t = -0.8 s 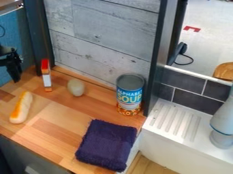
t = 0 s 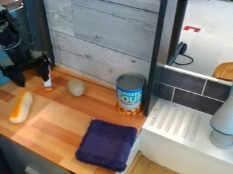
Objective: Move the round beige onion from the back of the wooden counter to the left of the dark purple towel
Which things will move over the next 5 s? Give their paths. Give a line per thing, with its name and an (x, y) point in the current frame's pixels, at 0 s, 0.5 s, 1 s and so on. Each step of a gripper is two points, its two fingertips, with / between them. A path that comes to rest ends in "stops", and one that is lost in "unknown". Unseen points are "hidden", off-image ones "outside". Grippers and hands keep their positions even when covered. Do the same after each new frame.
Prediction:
round beige onion: (76, 88) (76, 88) (76, 88) (76, 88) (75, 88) (74, 87) (68, 93) (60, 104) (55, 119) (50, 124) (45, 129)
black robot gripper: (23, 86)/(47, 81) (44, 86)/(66, 81) (51, 83)/(72, 77) (62, 84)/(83, 79) (64, 91)/(85, 86) (64, 93)/(85, 90) (58, 100)/(79, 97) (50, 112)/(73, 109) (44, 125)/(67, 124) (37, 129)/(60, 128) (31, 133)/(53, 132)

